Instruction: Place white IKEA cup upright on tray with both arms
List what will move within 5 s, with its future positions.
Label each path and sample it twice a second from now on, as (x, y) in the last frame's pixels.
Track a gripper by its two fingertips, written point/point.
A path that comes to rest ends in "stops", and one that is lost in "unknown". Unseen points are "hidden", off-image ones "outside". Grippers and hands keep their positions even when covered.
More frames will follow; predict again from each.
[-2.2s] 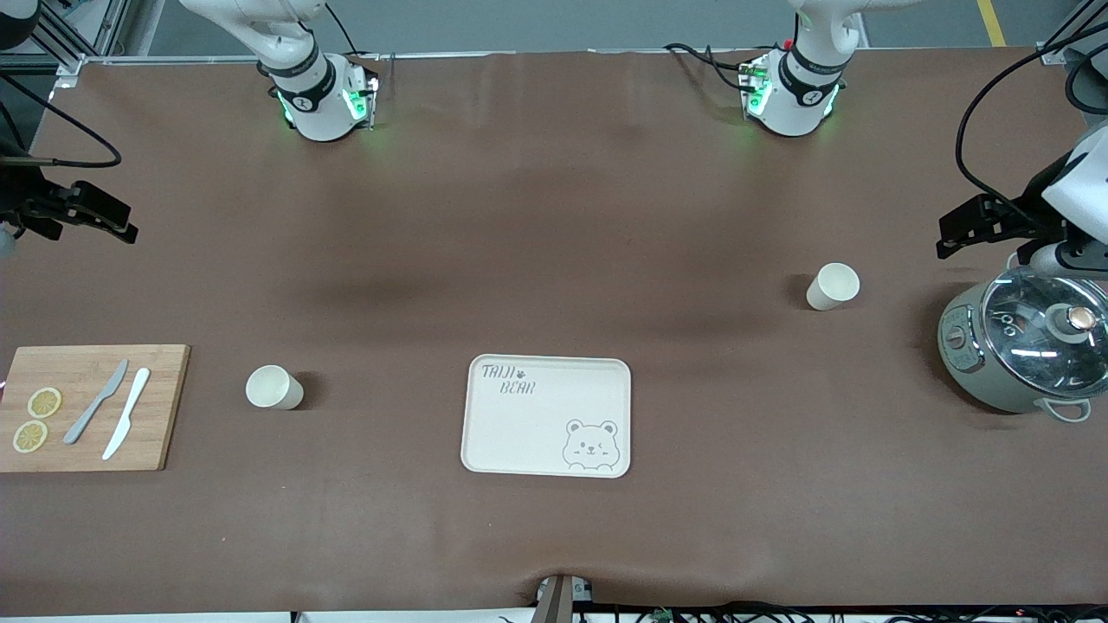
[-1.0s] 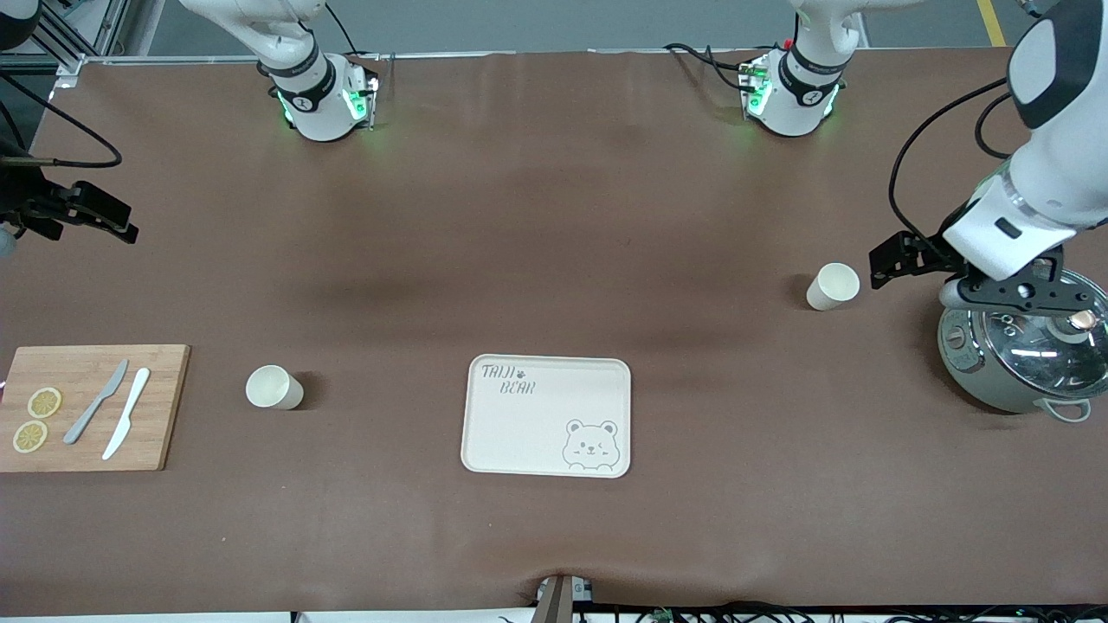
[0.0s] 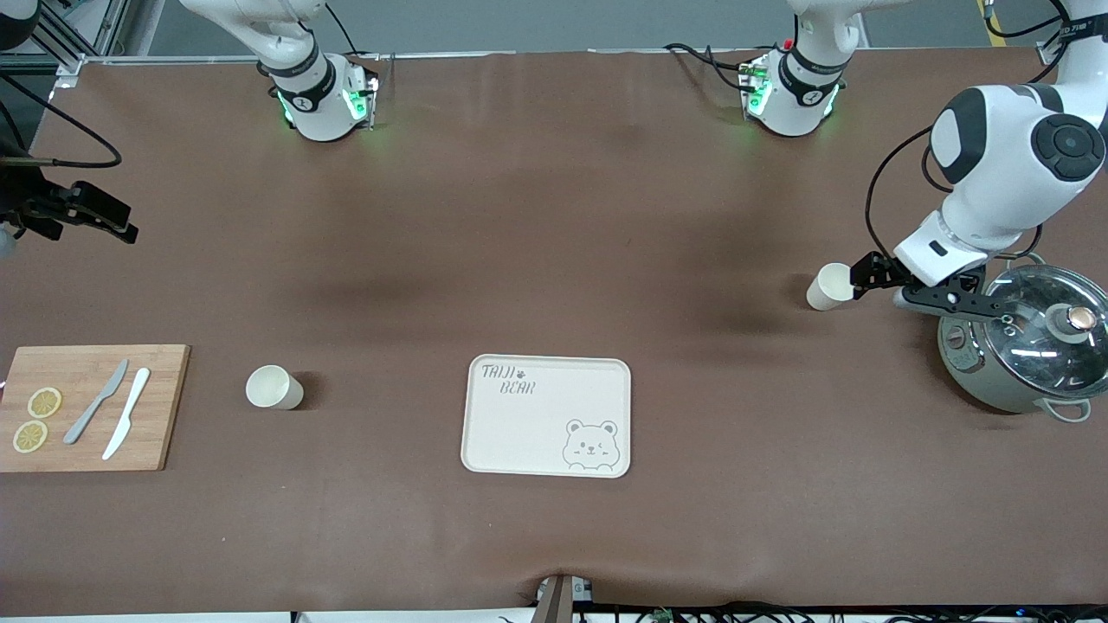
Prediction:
white cup: (833, 287) (833, 287) (833, 287) (833, 287) (833, 287) (833, 287) (833, 287) (836, 289) (839, 292) (818, 306) (781, 327)
robot's left gripper: (857, 296)/(913, 305) (857, 285)/(909, 296) (842, 277)/(891, 288) (847, 277)/(895, 288) (845, 286)/(891, 297) (838, 291)/(884, 302) (837, 291)/(882, 302) (840, 295)/(870, 302) (854, 301)/(856, 302) (837, 314)/(839, 314) (799, 334)/(802, 334)
robot's right gripper: (64, 235)/(133, 237) (53, 250)/(121, 255) (91, 308)/(153, 312) (135, 345)/(190, 349) (163, 370)/(215, 374) (180, 385)/(230, 389) (198, 384)/(245, 387) (209, 378)/(256, 380) (209, 379)/(255, 381) (212, 383)/(258, 385) (218, 394)/(263, 396)

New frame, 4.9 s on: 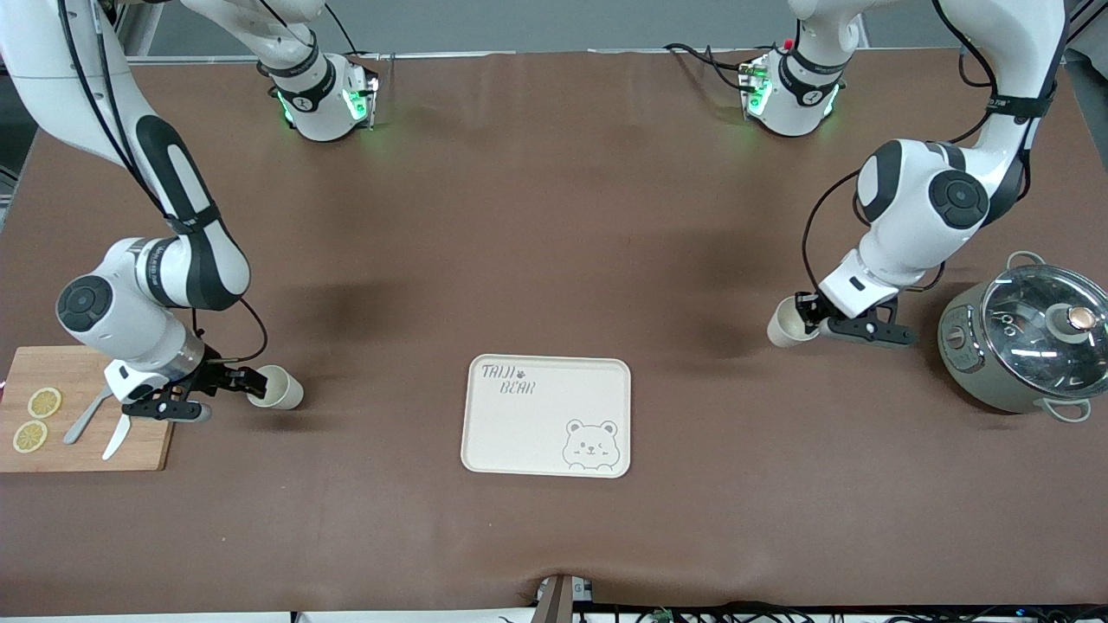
white cup: (793, 322) (742, 343) (674, 348) (621, 362) (605, 377) (590, 383) stops
white cup: (274, 388) (274, 388) (273, 389) (270, 398) (274, 398) (273, 398) (270, 395) (283, 373) (337, 361) stops
robot's left gripper: (809, 330)/(812, 330) (756, 350)/(758, 350) (686, 355)/(689, 356) (636, 367)/(638, 367) (619, 385)/(622, 385) (605, 389)/(607, 389) (604, 393)/(607, 393) (605, 396)/(607, 396) (594, 396)/(620, 397) (583, 396)/(630, 397) (592, 395)/(641, 394)
robot's right gripper: (215, 391)/(260, 393) (223, 397)/(267, 399) (230, 398)/(266, 400) (247, 400)/(259, 400) (259, 402)/(261, 402) (260, 402)/(261, 402) (256, 399)/(258, 399) (253, 363)/(255, 363) (324, 354)/(327, 354) stops

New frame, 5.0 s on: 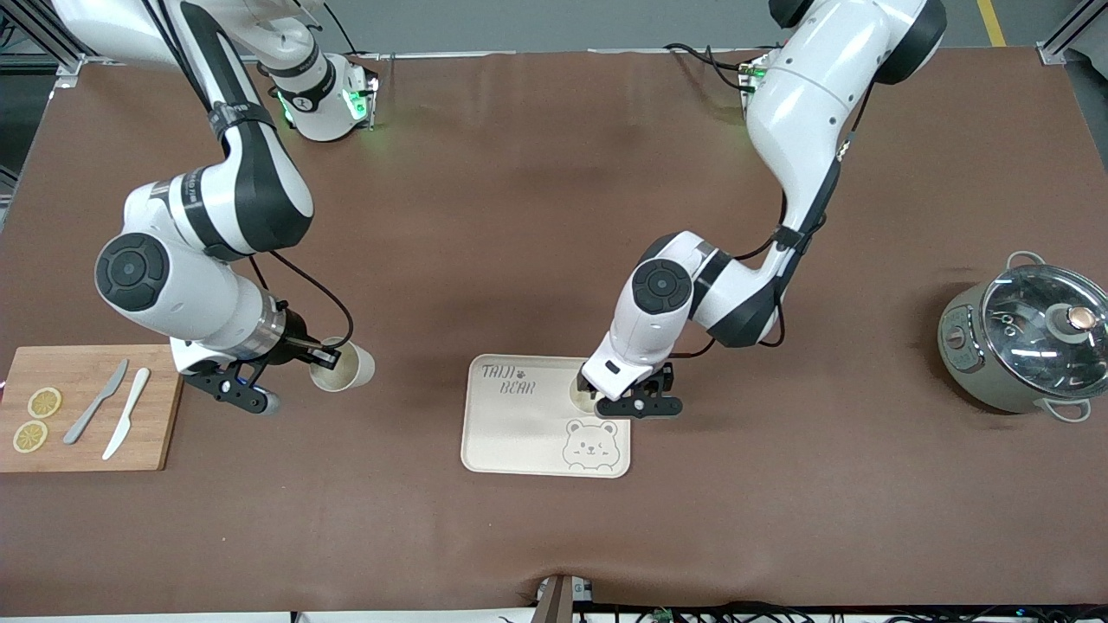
white cup: (343, 367) (398, 376) (453, 385) (485, 395) (485, 403) (490, 405) stops
robot's left gripper: (593, 394)/(643, 393) (631, 382)/(685, 383) (736, 377)/(799, 379) (861, 356)/(929, 358) (921, 278)/(995, 277) (914, 213)/(987, 213) (882, 218)/(951, 222) (880, 231)/(947, 240) (896, 240)/(966, 248) (913, 244)/(985, 250) (923, 249)/(996, 255)
robot's right gripper: (329, 358)/(330, 359) (397, 365)/(399, 366) (462, 373)/(464, 374) (477, 388)/(478, 389) (475, 397)/(476, 398) (483, 397)/(485, 398) (478, 397)/(490, 406) (470, 390)/(504, 416) (442, 362)/(482, 392) (268, 280)/(326, 300) (90, 248)/(155, 257)

